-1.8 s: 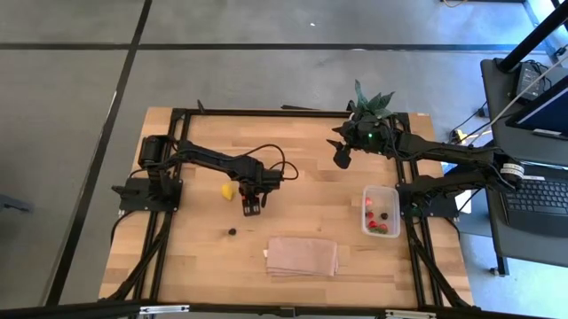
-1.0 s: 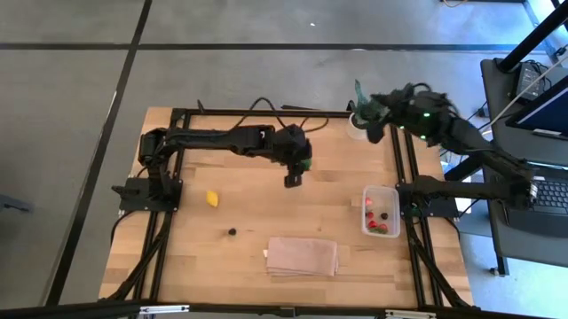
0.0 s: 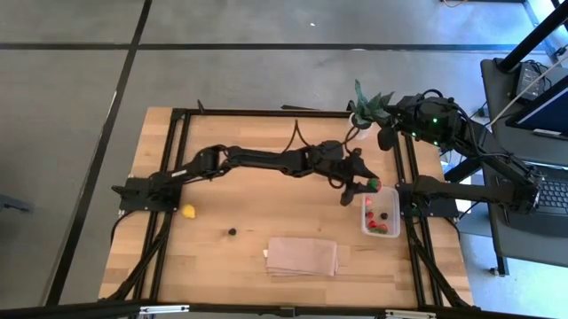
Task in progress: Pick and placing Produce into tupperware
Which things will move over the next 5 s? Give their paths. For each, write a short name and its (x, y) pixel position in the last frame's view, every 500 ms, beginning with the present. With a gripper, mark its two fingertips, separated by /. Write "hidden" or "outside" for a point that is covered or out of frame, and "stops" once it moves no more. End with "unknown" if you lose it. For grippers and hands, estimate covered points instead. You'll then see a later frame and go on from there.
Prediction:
red strawberry: (374, 184) (373, 197) (375, 202) (378, 202) stops
yellow lemon: (188, 212) (179, 224) (175, 228) (175, 226) (175, 225) (174, 229) (174, 229) (176, 231) stops
robot's left gripper: (378, 180)/(376, 191) (377, 197)/(376, 207) (377, 196)/(376, 207) (377, 192)/(376, 208) (345, 151)/(343, 169) (289, 160)/(285, 178) (268, 167)/(266, 187) (236, 193)/(237, 211) (230, 222)/(230, 239) (232, 230)/(232, 247) (232, 225)/(233, 241)
robot's right gripper: (372, 116)/(381, 107) (372, 116)/(381, 108) (372, 116)/(381, 108) (373, 119)/(382, 110) (373, 118)/(381, 110) (368, 118)/(376, 111) (354, 135)/(360, 128) (345, 136)/(351, 128) (334, 138)/(340, 131) stops

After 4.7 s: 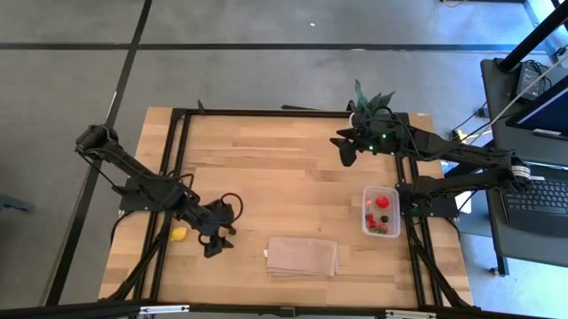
dark blackberry: (233, 231) hidden hidden hidden hidden hidden hidden (322, 187) (326, 192) stops
robot's left gripper: (234, 230)/(234, 246) (231, 225)/(233, 241) (232, 223)/(235, 237) (234, 226)/(236, 236) (234, 229)/(235, 235) (247, 223)/(248, 227) (299, 185)/(300, 190) (328, 186)/(328, 191) (326, 186)/(327, 192) (325, 178)/(326, 183) (271, 163)/(272, 169)
robot's right gripper: (331, 140)/(337, 133) (331, 140)/(337, 133) (331, 140)/(337, 133) (331, 140)/(337, 133) (331, 140)/(337, 133) (331, 140)/(337, 133) (330, 140)/(337, 132) (334, 143)/(341, 136) (349, 139)/(356, 133) (351, 151)/(356, 143) (342, 172)/(344, 161)

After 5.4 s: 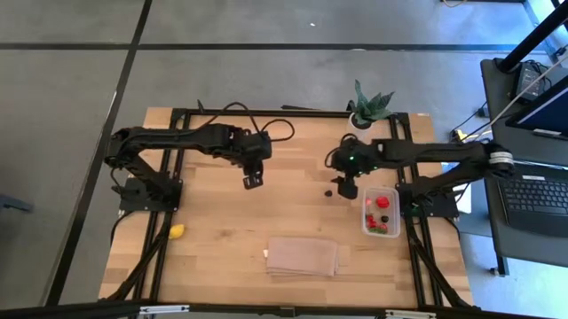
robot's right gripper: (332, 182)/(333, 169) (330, 197)/(330, 184) (328, 200)/(327, 188) (328, 200)/(328, 190) (328, 198)/(328, 193) (326, 183)/(327, 177) (373, 186)/(377, 181) (370, 212)/(374, 209) (376, 215)/(381, 211) (376, 216)/(381, 212) (375, 222)/(384, 215)

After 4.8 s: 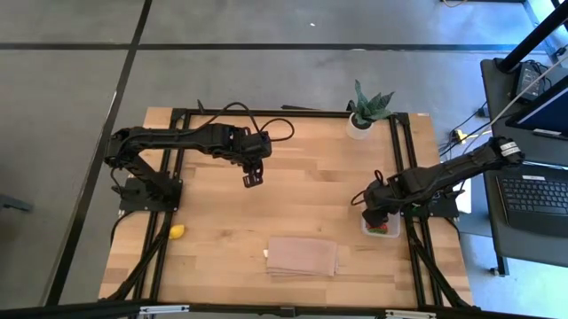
robot's left gripper: (257, 158)/(258, 162) (271, 156)/(273, 161) (247, 149)/(248, 152) (222, 155)/(226, 166) (216, 156)/(225, 178) (202, 178)/(216, 196) (182, 211)/(197, 227) (175, 226)/(191, 241) stops
robot's right gripper: (376, 218)/(383, 213) (348, 185)/(355, 172) (330, 154)/(337, 141) (308, 153)/(313, 140) (308, 150)/(313, 137) stops

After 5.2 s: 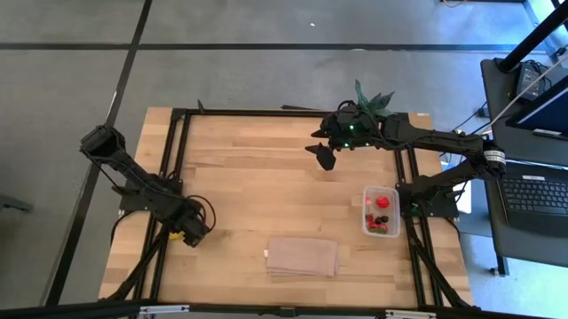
yellow lemon: (177, 231) (177, 231) (177, 231) (177, 231) (177, 231) (176, 231) hidden hidden (294, 181) (337, 184) (363, 191)
robot's left gripper: (173, 227)/(189, 240) (174, 227)/(188, 239) (173, 227)/(187, 238) (173, 228)/(186, 238) (173, 229)/(185, 238) (174, 229)/(183, 236) (183, 229)/(191, 236) (231, 199)/(238, 207) (293, 173)/(296, 180) (341, 182)/(343, 192) (367, 184)/(368, 194)
robot's right gripper: (306, 148)/(312, 136) (306, 148)/(312, 136) (306, 150)/(311, 138) (306, 151)/(311, 138) (306, 151)/(311, 138) (306, 151)/(311, 138) (306, 151)/(311, 139) (306, 144)/(310, 131) (325, 124)/(331, 109) (343, 131)/(350, 116) (381, 126)/(391, 113)

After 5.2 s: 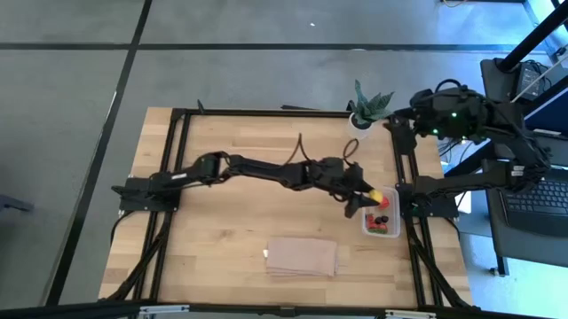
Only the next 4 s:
yellow lemon: (375, 196) (373, 205) (373, 207) stops
robot's left gripper: (376, 192)/(377, 202) (374, 201)/(375, 211) (373, 201)/(374, 213) (373, 181)/(374, 196) (341, 123)/(341, 141) (266, 120)/(272, 136) (222, 127)/(232, 137) (213, 128)/(223, 138) (210, 130)/(220, 140)
robot's right gripper: (383, 126)/(394, 114) (375, 128)/(385, 116) (375, 128)/(385, 115) (377, 127)/(387, 114) (372, 134)/(380, 120) (361, 137)/(371, 124) (371, 127)/(384, 118) (387, 121)/(401, 114) (389, 125)/(403, 119)

